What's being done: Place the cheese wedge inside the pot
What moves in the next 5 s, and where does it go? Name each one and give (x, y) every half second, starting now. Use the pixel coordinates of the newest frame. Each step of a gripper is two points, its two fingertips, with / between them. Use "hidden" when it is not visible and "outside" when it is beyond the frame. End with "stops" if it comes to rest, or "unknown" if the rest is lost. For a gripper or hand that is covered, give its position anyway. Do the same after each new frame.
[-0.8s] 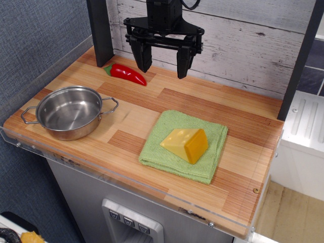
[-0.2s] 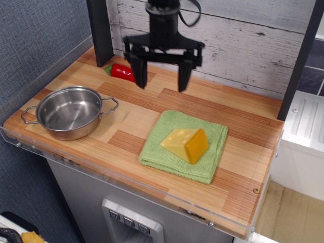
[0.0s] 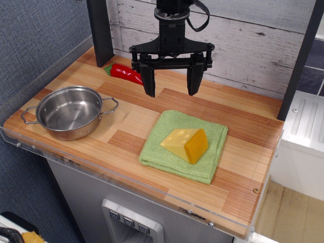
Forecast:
yellow cheese wedge: (186, 145) (186, 145) (186, 145) (186, 145) (186, 145) (186, 145) (185, 145) (183, 145) (175, 123) (141, 102) (101, 91)
black robot gripper: (151, 97)/(192, 95) (176, 119)/(207, 105) (192, 136)/(217, 114) (192, 145)/(216, 121) (190, 153)/(213, 129) (188, 160)/(211, 137) (185, 162)/(207, 141) (182, 163)/(204, 143) (171, 141)/(196, 121) (132, 119)/(162, 101) (88, 105)/(120, 92)

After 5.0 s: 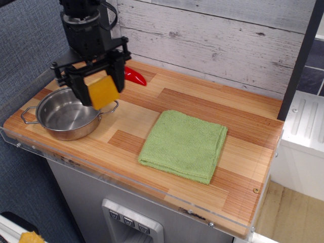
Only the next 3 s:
yellow cheese wedge: (101, 91) (77, 99) (63, 112) (67, 116) (69, 118) (69, 119) (69, 121)
black robot gripper: (88, 105)/(120, 92) (62, 114)/(96, 102) (48, 126)/(82, 114) (50, 130)/(86, 116) (57, 121)/(93, 108) (69, 92)/(106, 86) (82, 64)/(119, 63)

